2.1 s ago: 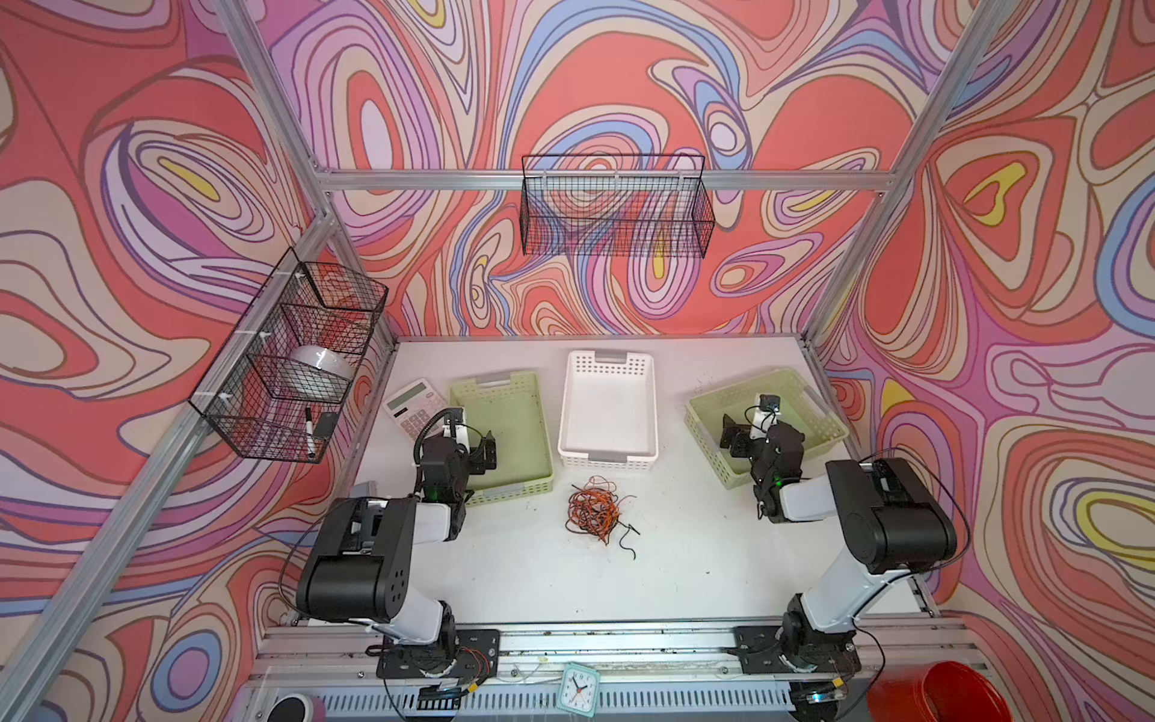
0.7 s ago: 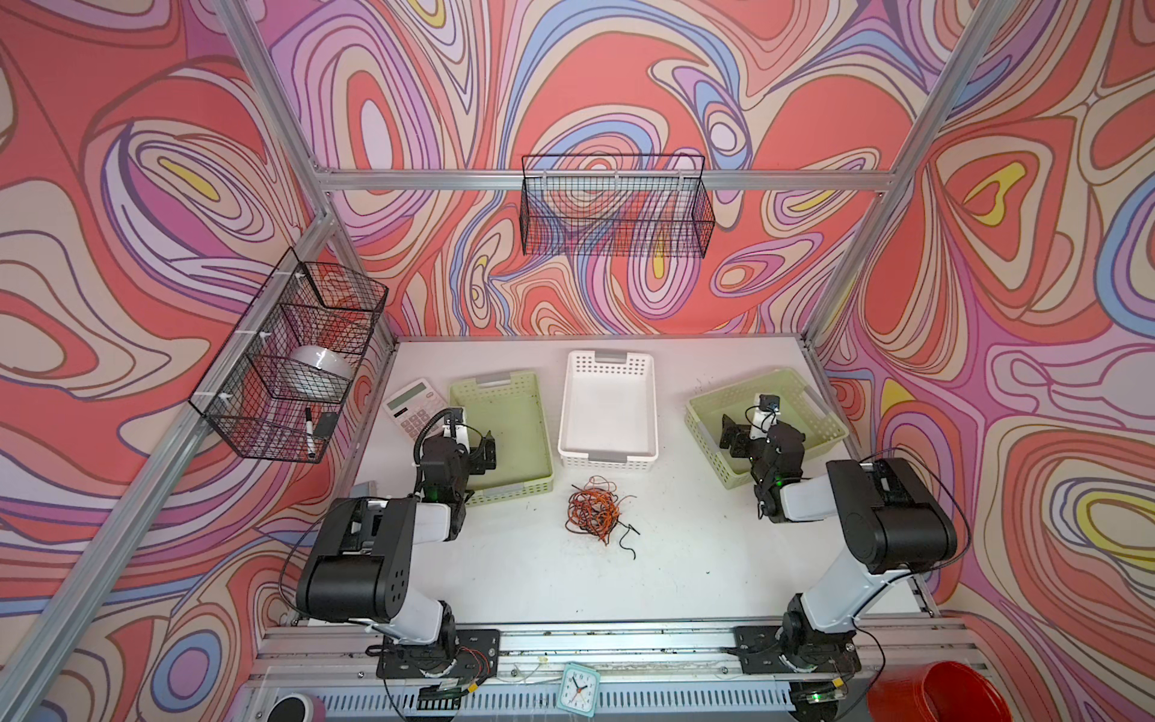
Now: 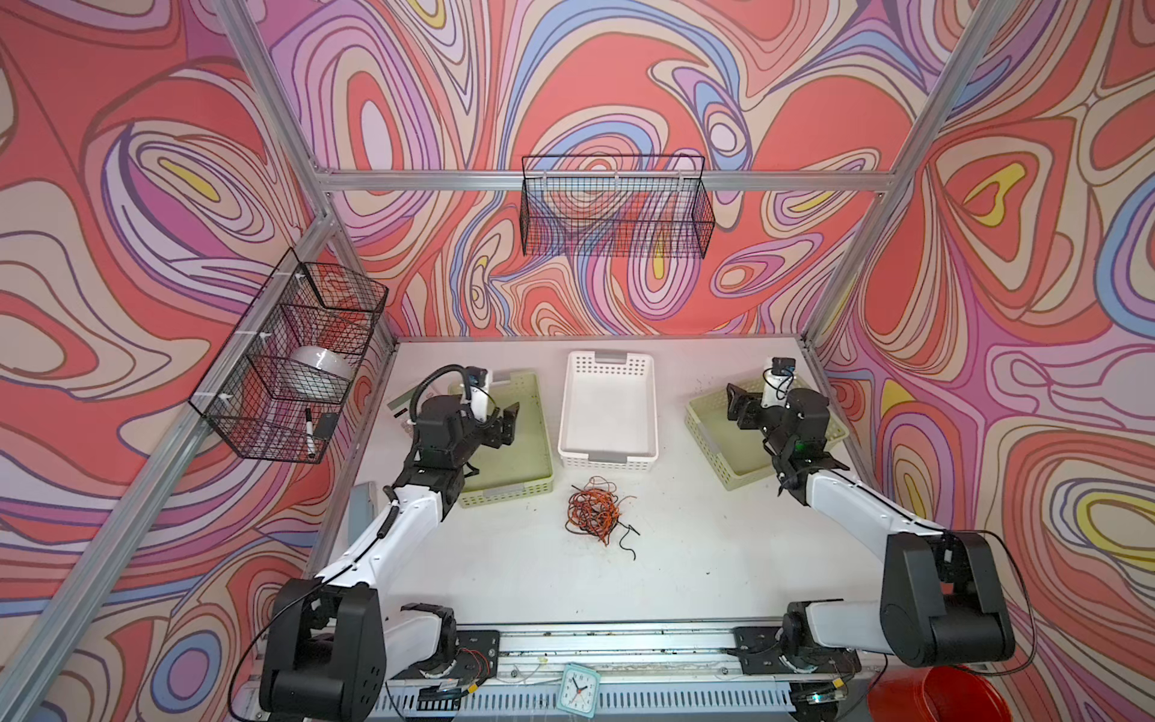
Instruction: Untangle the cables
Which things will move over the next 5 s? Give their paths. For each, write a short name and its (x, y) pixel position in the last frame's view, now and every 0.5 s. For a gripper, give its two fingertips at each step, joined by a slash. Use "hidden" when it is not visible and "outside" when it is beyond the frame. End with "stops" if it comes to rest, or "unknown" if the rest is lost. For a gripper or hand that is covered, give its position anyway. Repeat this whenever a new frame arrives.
orange cable: (594, 511) (594, 511) (594, 511) (594, 511) (594, 511) (597, 502) (612, 502) (614, 494) (619, 493) (630, 486) (640, 467)
orange cable: (597, 513) (597, 513) (597, 513) (597, 513) (597, 513) (599, 508) (614, 506) (615, 499) (615, 505) (625, 500) (629, 501)
red cable: (592, 507) (592, 507) (592, 507) (592, 507) (592, 507) (595, 504) (612, 505) (611, 501) (608, 510) (619, 505) (623, 506)
black cable: (601, 518) (601, 518) (601, 518) (601, 518) (601, 518) (604, 513) (618, 513) (618, 508) (614, 516) (625, 509) (627, 513)
robot's left gripper: (482, 395)/(519, 406) (577, 450)/(601, 473) (580, 466)/(600, 483) (581, 474)/(592, 484) (596, 487)/(596, 488) (611, 476)/(612, 477) (618, 471)/(619, 472) (635, 451)/(636, 451) (644, 428)/(644, 429) (649, 424)/(649, 425) (667, 388)/(668, 388)
robot's right gripper: (726, 386)/(761, 386) (664, 430)/(688, 426) (650, 456)/(671, 451) (641, 465)/(661, 460) (626, 483)/(649, 476) (599, 495)/(623, 489) (612, 480)/(636, 476) (627, 483)/(648, 480) (627, 497)/(654, 490) (617, 479)/(639, 467) (622, 498)/(633, 493)

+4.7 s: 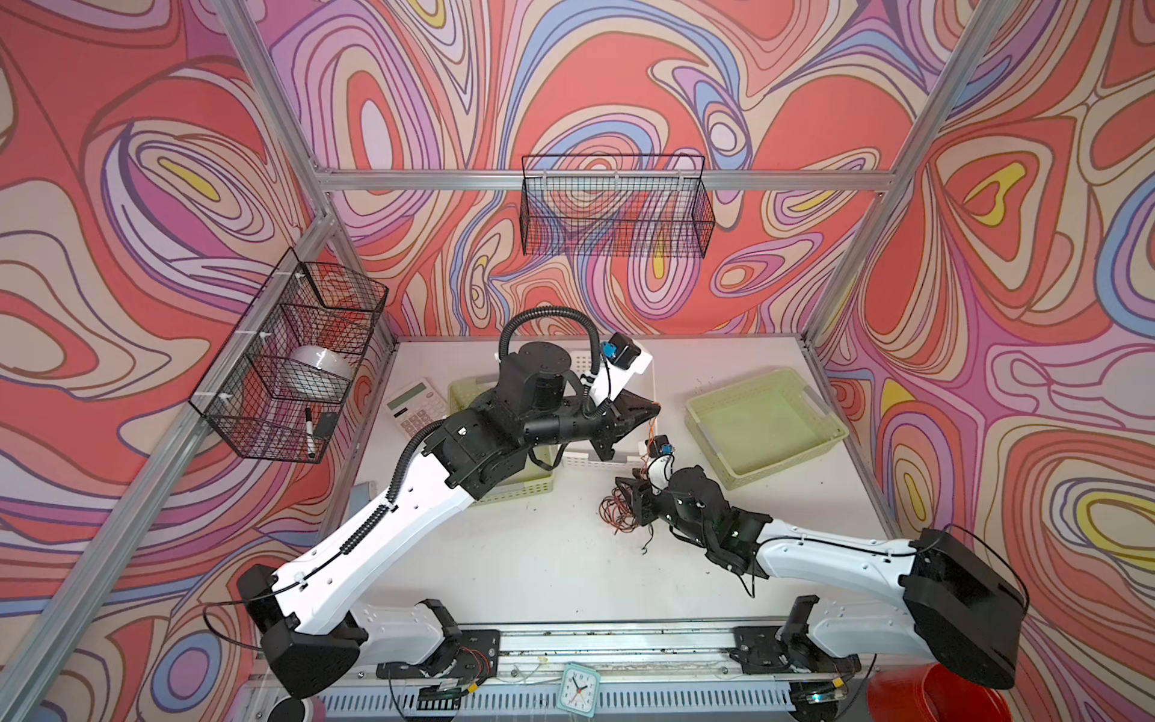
orange cable: (633, 482) (646, 455) (643, 453) (635, 467) (635, 467) (633, 469) (630, 475) (635, 480) (644, 477) stops
orange cable: (626, 504) (632, 498) (632, 498) (624, 498) (624, 498) (624, 500) (626, 496) (637, 491) (644, 487) stops
red cable: (619, 509) (626, 504) (628, 504) (623, 504) (623, 504) (623, 504) (624, 500) (637, 495) (644, 491) stops
black cable: (624, 514) (630, 513) (632, 513) (628, 513) (628, 513) (628, 513) (630, 511) (639, 507) stops
robot's left gripper: (658, 409)/(659, 410) (673, 364)/(674, 365) (663, 361)/(663, 363) (652, 391)/(653, 392) (650, 393)/(651, 394) (646, 396)/(647, 397) (623, 413)/(624, 414) (566, 413)/(605, 452) (527, 426)/(567, 465) (602, 425)/(633, 459) (626, 426)/(648, 448)
robot's right gripper: (616, 480)/(630, 473) (623, 504)/(634, 500) (624, 497)/(645, 489) (636, 488)/(671, 469) (621, 474)/(649, 454) (627, 453)/(644, 445) (636, 450)/(636, 450) (639, 440)/(639, 440) (662, 431)/(662, 431) (651, 433)/(651, 433) (643, 434)/(643, 434)

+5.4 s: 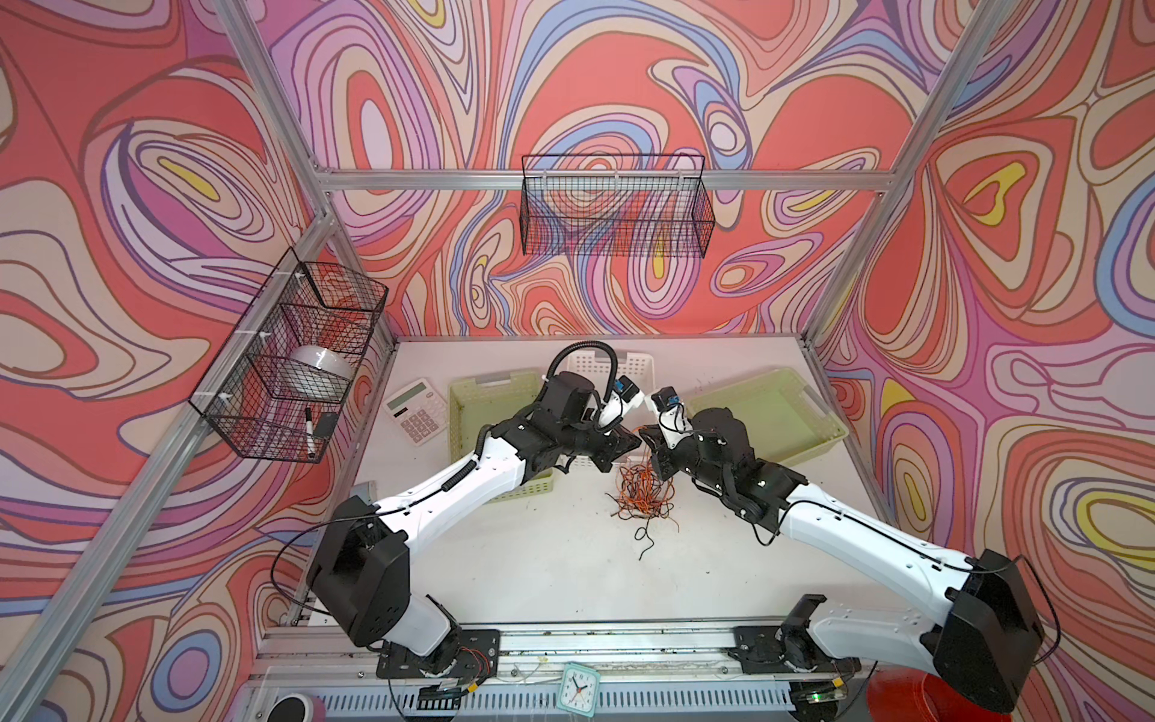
orange cable: (641, 477) (639, 475) (637, 466) (635, 430) (632, 402) (625, 409) (619, 416) stops
robot's left gripper: (639, 443)/(640, 443) (647, 453)/(648, 454) (654, 432)/(655, 433) (660, 380)/(661, 381) (638, 340)/(639, 341) (628, 331)/(629, 332) (623, 370)/(627, 372) (601, 377)/(632, 393) (585, 407)/(614, 425) (595, 447)/(623, 471) (610, 457)/(632, 479)
robot's right gripper: (640, 431)/(641, 431) (635, 447)/(651, 439) (631, 451)/(646, 446) (636, 480)/(651, 477) (639, 482)/(656, 480) (648, 457)/(671, 455) (663, 484)/(683, 484) (660, 500)/(673, 499) (647, 498)/(655, 497) (650, 499)/(650, 499) (652, 470)/(652, 470)

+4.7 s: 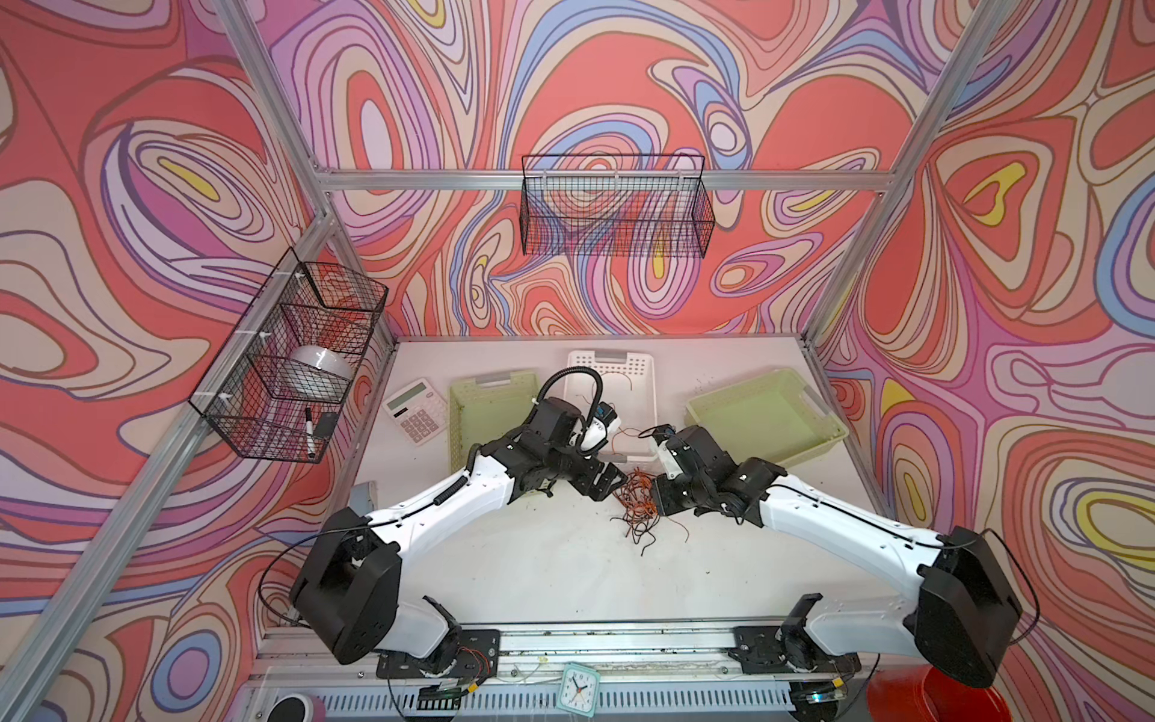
orange cable: (644, 498) (646, 481) (648, 473) (641, 470) (641, 461) (641, 452) (639, 436) (628, 420) (602, 419) stops
robot's left gripper: (599, 456)/(626, 480) (616, 454)/(637, 477) (627, 456)/(644, 471) (603, 479)/(622, 495) (618, 440)/(645, 466) (625, 435)/(650, 456) (640, 436)/(641, 437) (591, 411)/(592, 411) (538, 408)/(539, 408) (576, 406)/(577, 407) (610, 378)/(611, 379)
robot's right gripper: (651, 493)/(651, 493) (653, 463)/(653, 463) (643, 447)/(643, 447) (650, 435)/(650, 435) (647, 426)/(647, 426) (645, 419)/(645, 419) (661, 409)/(661, 409) (699, 438)/(699, 438) (738, 442)/(738, 442) (690, 440)/(696, 439) (617, 462)/(626, 454)

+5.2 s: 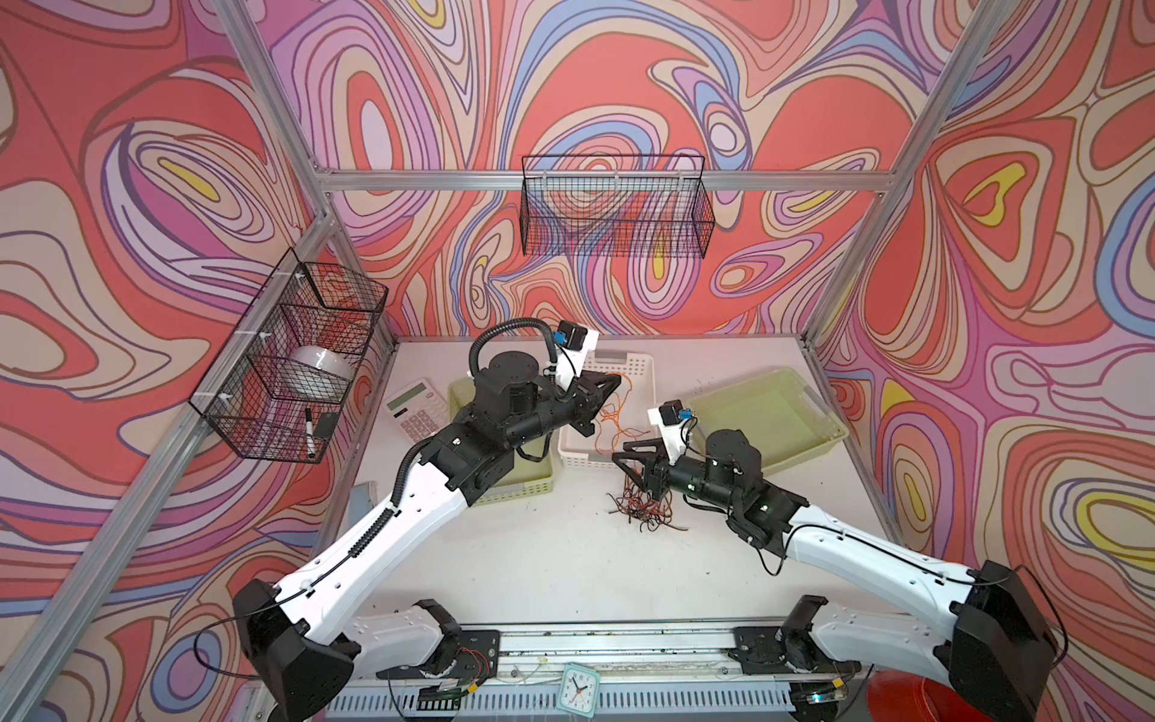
orange cable: (612, 417) (612, 412) (612, 398) (606, 392) (608, 386) (608, 396) (607, 411) (606, 425) stops
robot's left gripper: (619, 379)/(620, 379) (622, 375)/(622, 376) (615, 331)/(616, 332) (606, 301)/(607, 302) (619, 294)/(620, 294) (615, 312)/(616, 313) (610, 369)/(611, 369) (584, 381)/(618, 393) (566, 411)/(603, 432) (580, 450)/(604, 468) (600, 471)/(617, 487)
robot's right gripper: (613, 456)/(622, 448) (610, 446)/(610, 446) (639, 495)/(639, 495) (650, 496)/(650, 496) (663, 482)/(685, 480) (689, 479)/(732, 478) (688, 484)/(726, 484) (673, 493)/(705, 491) (650, 501)/(676, 498) (644, 505)/(650, 505) (655, 499)/(667, 498)

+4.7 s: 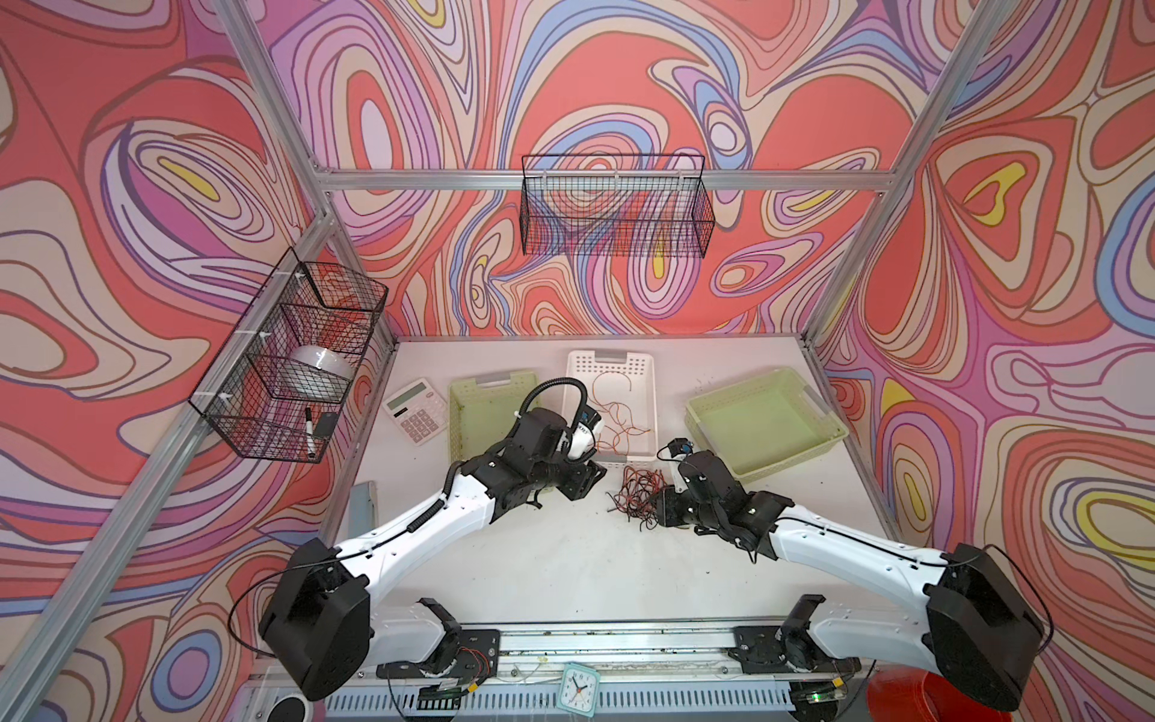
red cable: (641, 495) (642, 492) (643, 490) (641, 488) (636, 484) (633, 482) (632, 480) (644, 468) (653, 458) (652, 451) (662, 419)
robot's left gripper: (587, 457)/(606, 473) (611, 472)/(626, 487) (614, 468)/(632, 485) (615, 451)/(650, 477) (598, 463)/(635, 488) (594, 453)/(631, 471) (584, 484)/(605, 494) (571, 505)/(588, 513) (588, 468)/(624, 500) (637, 446)/(662, 472) (622, 494)/(636, 508)
robot's right gripper: (650, 499)/(651, 499) (658, 491)/(675, 491) (662, 496)/(667, 497) (646, 473)/(646, 473) (642, 471)/(642, 471) (640, 463)/(640, 463) (673, 429)/(673, 429) (713, 381)/(713, 381) (681, 395)/(681, 395) (667, 394)/(667, 394) (717, 319)/(717, 319)

